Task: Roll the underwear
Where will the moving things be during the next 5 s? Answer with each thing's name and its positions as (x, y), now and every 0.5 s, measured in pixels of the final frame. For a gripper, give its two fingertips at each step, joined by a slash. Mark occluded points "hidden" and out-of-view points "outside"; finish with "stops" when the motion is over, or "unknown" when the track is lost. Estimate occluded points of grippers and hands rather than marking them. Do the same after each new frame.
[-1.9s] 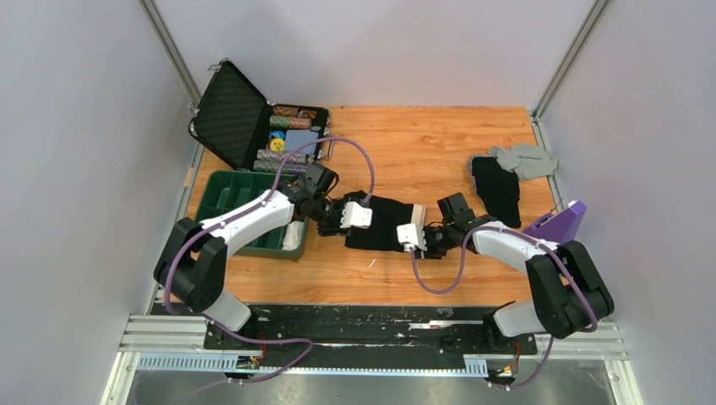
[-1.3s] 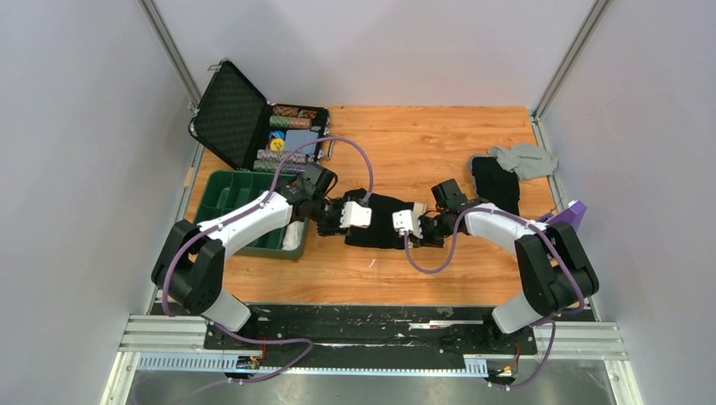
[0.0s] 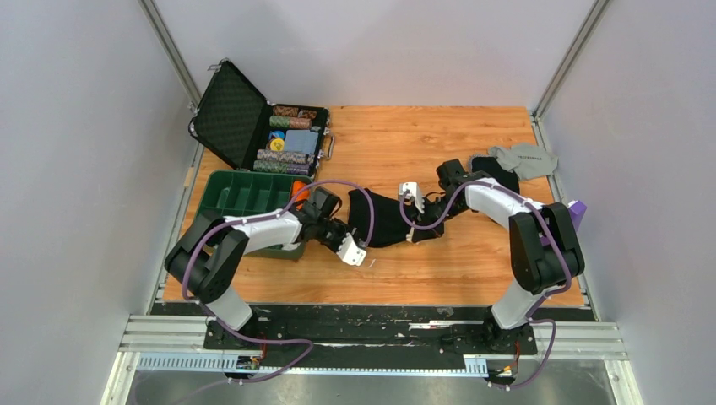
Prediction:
black underwear with beige waistband: (392, 220) (392, 219) (384, 228) (383, 227) (382, 226) (380, 228) (378, 232) (374, 231) (370, 227) (365, 223) (362, 221)
robot's left gripper: (355, 237)/(351, 243) (351, 236)/(351, 236) (346, 247)/(346, 247) (348, 247)/(348, 247) (350, 234)/(350, 234) (349, 245)/(349, 245) (352, 233)/(352, 233) (348, 223)/(348, 223) (346, 224)/(346, 224) (340, 227)/(340, 227) (340, 228)/(340, 228)
robot's right gripper: (413, 240)/(413, 239) (414, 237)/(415, 237) (416, 243)/(416, 242) (417, 250)/(417, 249) (418, 235)/(419, 234) (419, 246)/(419, 246) (418, 243)/(419, 243) (414, 224)/(415, 223) (409, 216)/(409, 216) (401, 208)/(401, 208) (393, 194)/(397, 195)

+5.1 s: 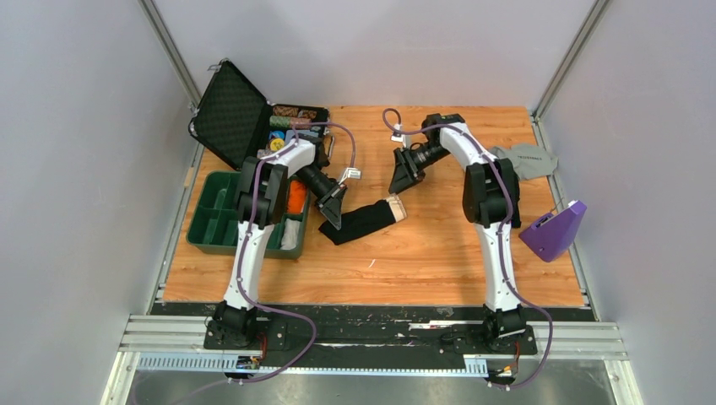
black underwear with beige waistband: (362, 220) (361, 220) (361, 220) (361, 220) (362, 222) (363, 223) (372, 238) stops
robot's right gripper: (392, 192)/(397, 192) (409, 195)/(414, 187) (395, 203)/(395, 188) (393, 207)/(392, 194) (390, 209)/(390, 201) (391, 208)/(391, 207) (402, 236)/(402, 235) (406, 231)/(407, 231) (405, 228)/(406, 228) (403, 227)/(403, 227) (401, 223)/(402, 223)

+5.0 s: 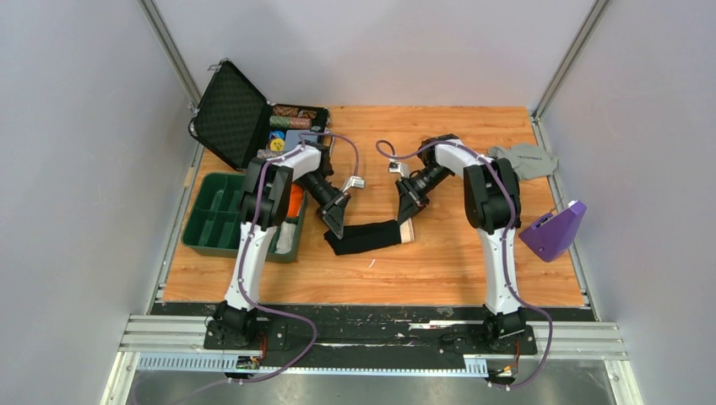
black underwear with beige waistband: (369, 236) (367, 226) (362, 230) (360, 236) (364, 239) (365, 237) (369, 252) (373, 266) (374, 268) (372, 261) (368, 258)
robot's left gripper: (341, 237)/(341, 237) (339, 228)/(339, 228) (335, 228)/(335, 228) (334, 234)/(334, 234) (341, 244)/(341, 244) (338, 238)/(338, 238) (337, 237)/(337, 237) (340, 274)/(340, 274) (344, 260)/(344, 260) (344, 251)/(344, 251) (339, 254)/(339, 254)
robot's right gripper: (401, 223)/(402, 223) (398, 209)/(399, 208) (389, 209)/(390, 209) (397, 237)/(398, 238) (401, 232)/(402, 232) (393, 212)/(394, 211) (398, 226)/(399, 226) (404, 258)/(405, 257) (403, 267)/(404, 265) (405, 256)/(406, 256) (400, 251)/(401, 251)

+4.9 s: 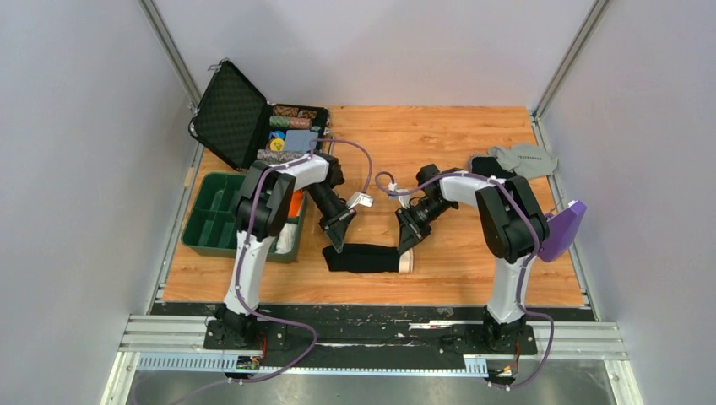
black underwear with beige waistband: (368, 258) (364, 254) (364, 253) (367, 254) (376, 245) (391, 227) stops
robot's left gripper: (340, 252)/(340, 252) (330, 229)/(335, 235) (351, 243)/(349, 256) (352, 246)/(347, 260) (369, 231)/(359, 242) (395, 187)/(382, 204) (363, 173)/(368, 198) (355, 228)/(371, 242) (363, 246)/(380, 254) (366, 249)/(383, 253) (370, 246)/(386, 250)
robot's right gripper: (401, 252)/(401, 252) (398, 248)/(399, 248) (398, 248)/(399, 248) (395, 246)/(401, 246) (437, 198)/(446, 194) (433, 216)/(439, 207) (409, 243)/(407, 231) (406, 258)/(401, 248) (407, 263)/(400, 252) (406, 264)/(402, 257) (405, 256)/(405, 255)

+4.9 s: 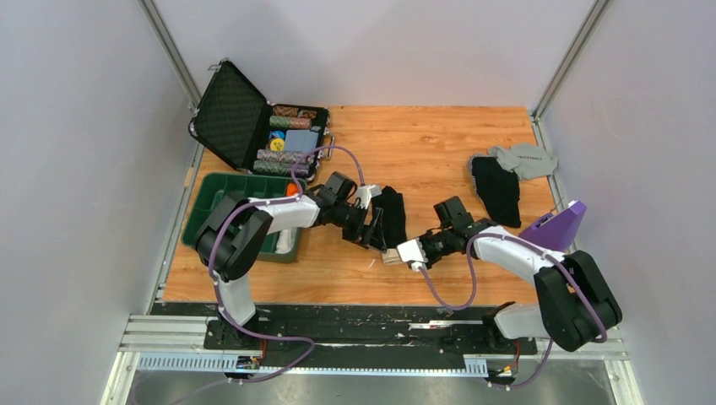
robot's left gripper: (370, 246)/(386, 250) (378, 248)/(392, 251) (389, 249)/(398, 247) (389, 248)/(399, 246) (388, 249)/(394, 247) (389, 246)/(389, 246) (384, 247)/(384, 247) stops
robot's right gripper: (404, 257)/(404, 256) (407, 256)/(407, 255) (407, 252)/(407, 251) (407, 251)/(407, 250) (406, 247)/(406, 246) (408, 250)/(407, 244) (416, 264)/(415, 239) (402, 263)/(400, 238) stops

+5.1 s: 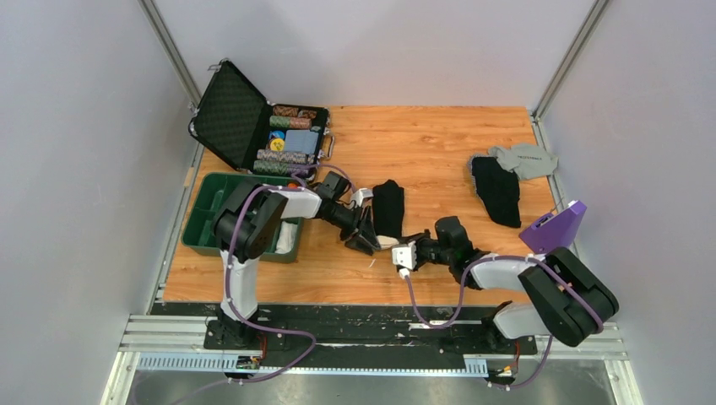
black underwear with beige waistband: (387, 215) (388, 221) (388, 222) (389, 223) (389, 223) (388, 231) (388, 239) (388, 245) stops
robot's left gripper: (374, 252)/(381, 249) (366, 234)/(368, 253) (380, 243)/(376, 260) (385, 250)/(382, 257) (387, 247)/(387, 247) (377, 254)/(377, 254) (379, 262)/(379, 262) (379, 264)/(379, 264) (373, 264)/(376, 270) (375, 250)/(377, 270) (379, 265)/(375, 283)
robot's right gripper: (397, 242)/(397, 240) (399, 251)/(398, 249) (400, 254)/(399, 252) (400, 254)/(399, 252) (400, 254)/(400, 252) (396, 258)/(396, 256) (399, 266)/(399, 265) stops

